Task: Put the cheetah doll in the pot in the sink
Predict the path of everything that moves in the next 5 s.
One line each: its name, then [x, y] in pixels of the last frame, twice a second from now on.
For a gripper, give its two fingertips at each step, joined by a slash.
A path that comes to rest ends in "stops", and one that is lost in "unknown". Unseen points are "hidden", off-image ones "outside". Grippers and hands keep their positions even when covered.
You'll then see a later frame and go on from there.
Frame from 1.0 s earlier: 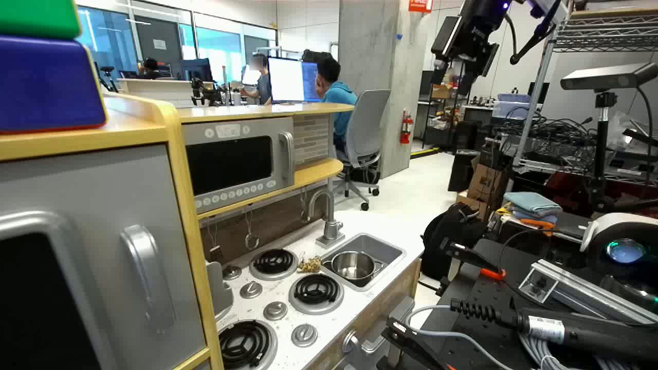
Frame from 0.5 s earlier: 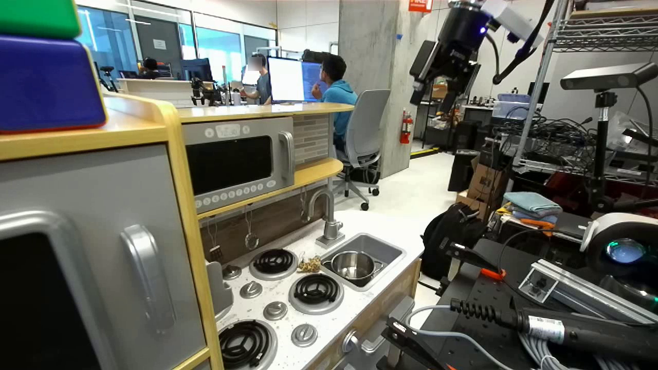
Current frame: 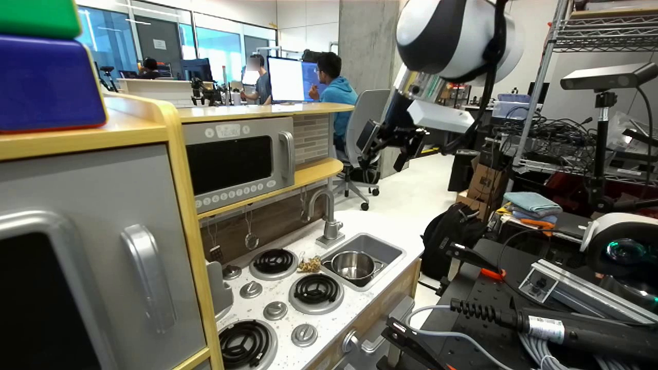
spotted cheetah doll: [309, 265] [309, 265] [309, 265] [309, 265] [309, 265] [309, 265] hidden hidden hidden [352, 247] [356, 271]
black robot gripper: [364, 165]/[397, 170] [343, 191]/[378, 192] [323, 216]/[359, 215] [316, 226]/[352, 228] [308, 236]/[344, 241] [303, 250]/[337, 256] [300, 262]/[328, 267] [305, 263]/[319, 267] [320, 252]/[329, 255] [348, 243]/[358, 246] [357, 249]/[382, 254]

